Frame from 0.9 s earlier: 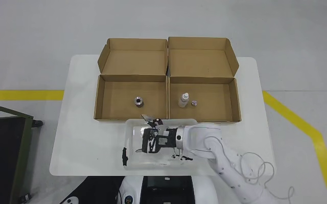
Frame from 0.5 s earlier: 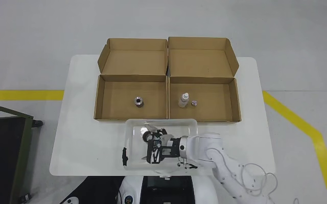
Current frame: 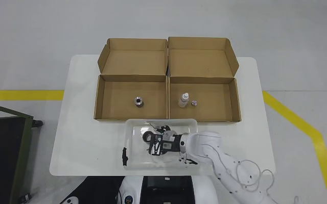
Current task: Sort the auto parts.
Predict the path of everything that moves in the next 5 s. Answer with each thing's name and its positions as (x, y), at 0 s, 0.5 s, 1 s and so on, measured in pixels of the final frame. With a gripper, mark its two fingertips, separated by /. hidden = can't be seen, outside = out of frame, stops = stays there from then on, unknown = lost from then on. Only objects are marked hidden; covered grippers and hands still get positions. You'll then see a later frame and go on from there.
dark metal cylindrical sleeve: (148, 137) (148, 137) (146, 138) (144, 137) (145, 131) (153, 113) (170, 93) (180, 86) (168, 91) (160, 95) (157, 95)
robot's right gripper: (148, 152)/(152, 123) (146, 150)/(149, 125) (143, 145)/(145, 131) (140, 147)/(142, 131) (140, 142)/(142, 124) (149, 122)/(152, 102) (166, 103)/(172, 81) (180, 95)/(187, 72) (171, 97)/(178, 75) (151, 105)/(158, 87) (146, 103)/(153, 89)

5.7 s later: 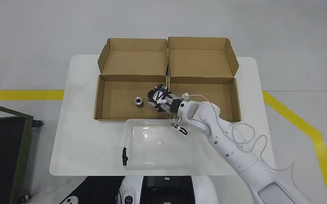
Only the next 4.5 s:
robot's right gripper: (148, 102)/(155, 91) (146, 102)/(153, 92) (145, 104)/(152, 92) (139, 108)/(152, 86) (139, 114)/(155, 83) (168, 109)/(191, 78) (197, 117)/(225, 91) (219, 128)/(251, 107) (229, 134)/(262, 115) (229, 134)/(262, 115)

